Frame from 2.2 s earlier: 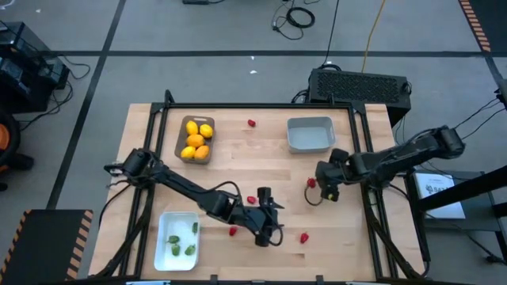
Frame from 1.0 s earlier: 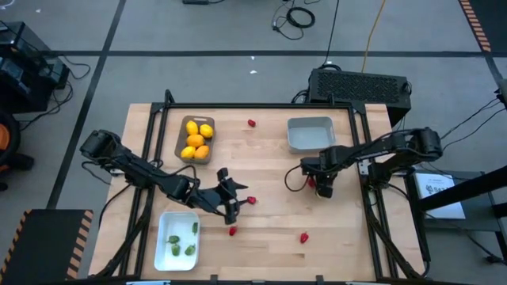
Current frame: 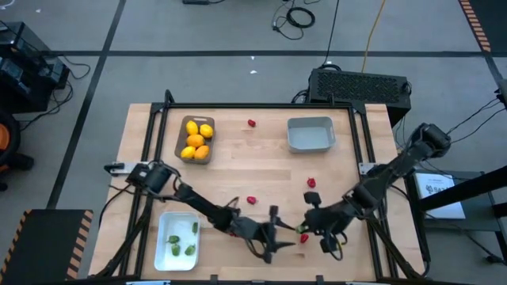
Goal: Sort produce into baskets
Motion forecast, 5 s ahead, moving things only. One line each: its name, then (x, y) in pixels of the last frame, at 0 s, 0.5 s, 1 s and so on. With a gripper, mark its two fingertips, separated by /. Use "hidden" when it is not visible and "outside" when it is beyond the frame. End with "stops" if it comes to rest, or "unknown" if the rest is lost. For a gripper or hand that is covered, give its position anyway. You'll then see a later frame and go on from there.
robot's left gripper: (296, 230)/(295, 244) (299, 223)/(299, 236) (302, 218)/(302, 231) (304, 220)/(304, 233) (305, 218)/(304, 232) (304, 223)/(304, 228) (304, 224)/(304, 224) (299, 224)/(299, 224) (231, 232)/(231, 232) (190, 231)/(190, 232) (179, 229)/(180, 233)
robot's right gripper: (300, 231)/(299, 228) (305, 228)/(305, 226) (309, 227)/(309, 224) (308, 228)/(307, 225) (307, 228)/(307, 226) (306, 229)/(306, 226) (304, 224)/(304, 222) (304, 227)/(303, 216) (306, 230)/(305, 217) stops

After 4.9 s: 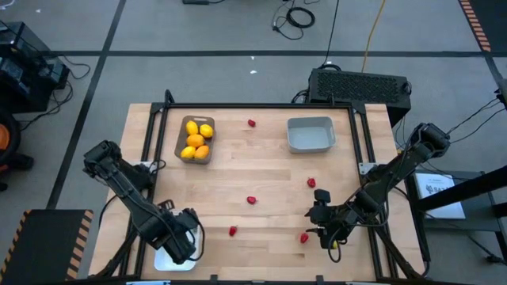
robot's left gripper: (180, 231)/(181, 233) (202, 209)/(205, 216) (246, 212)/(247, 220) (255, 206)/(256, 213) (255, 203)/(256, 210) (261, 190)/(266, 203) (266, 188)/(272, 201) (267, 186)/(273, 199) (261, 186)/(267, 198) (222, 150)/(235, 159) (213, 127)/(226, 134)
robot's right gripper: (306, 230)/(305, 217) (306, 230)/(305, 217) (303, 221)/(303, 208) (303, 219)/(303, 206) (298, 202)/(303, 191) (304, 189)/(311, 179) (307, 179)/(315, 171) (308, 179)/(317, 173) (307, 182)/(315, 176) (308, 183)/(311, 180) (299, 154)/(303, 151)

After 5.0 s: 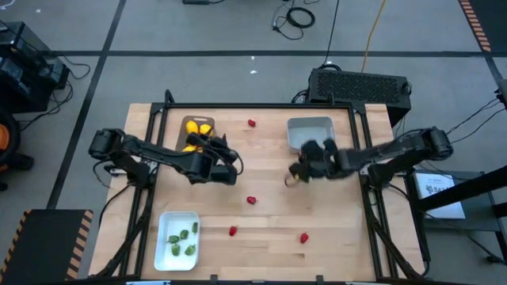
red strawberry: (251, 200) (251, 200) (251, 200) (251, 200) (251, 200) (251, 200) (251, 200) (258, 189) (269, 173) hidden hidden
robot's left gripper: (213, 127)/(226, 134) (197, 146)/(209, 155) (195, 167)/(205, 178) (190, 163)/(199, 176) (188, 156)/(198, 167) stops
robot's right gripper: (299, 154)/(303, 151) (304, 136)/(309, 133) (307, 137)/(317, 131) (276, 147)/(286, 139) (247, 201)/(251, 188) (247, 203)/(253, 190) (248, 204)/(253, 195) (251, 196)/(252, 193) (282, 156)/(284, 152) (306, 131)/(310, 128) (308, 130)/(314, 126)

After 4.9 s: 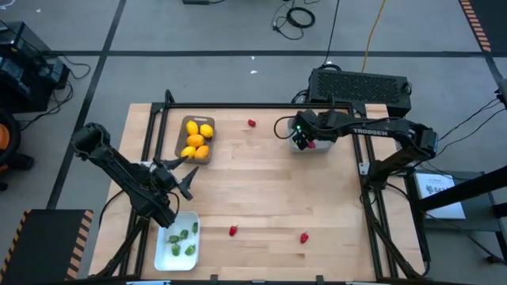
robot's right gripper: (309, 130)/(314, 126) (298, 144)/(306, 139) (289, 199)/(294, 192) (301, 239)/(307, 233) (301, 242)/(305, 233) (303, 243)/(306, 233) (299, 241)/(302, 232) (294, 236)/(296, 231) (270, 190)/(271, 184) (297, 131)/(300, 126) (303, 127)/(310, 118)

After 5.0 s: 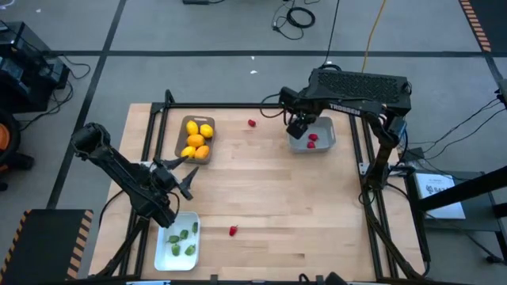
robot's right gripper: (303, 127)/(310, 118) (302, 127)/(309, 117) (290, 131)/(297, 122) (251, 181)/(254, 168) (239, 243)/(234, 229) (230, 243)/(224, 230) (231, 240)/(226, 227) (232, 238)/(228, 226) (233, 230)/(231, 224) (256, 184)/(255, 178) (290, 146)/(291, 140)

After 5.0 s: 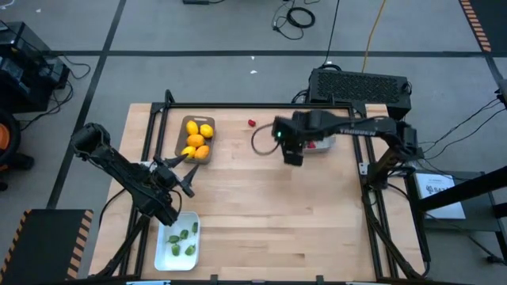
robot's right gripper: (290, 146)/(291, 140) (302, 125)/(305, 120) (303, 123)/(309, 116) (279, 115)/(287, 108) (255, 124)/(262, 119) (247, 126)/(253, 120) (248, 127)/(255, 121) (248, 126)/(256, 121) (240, 125)/(247, 119) (239, 129)/(248, 124) (243, 136)/(252, 132)

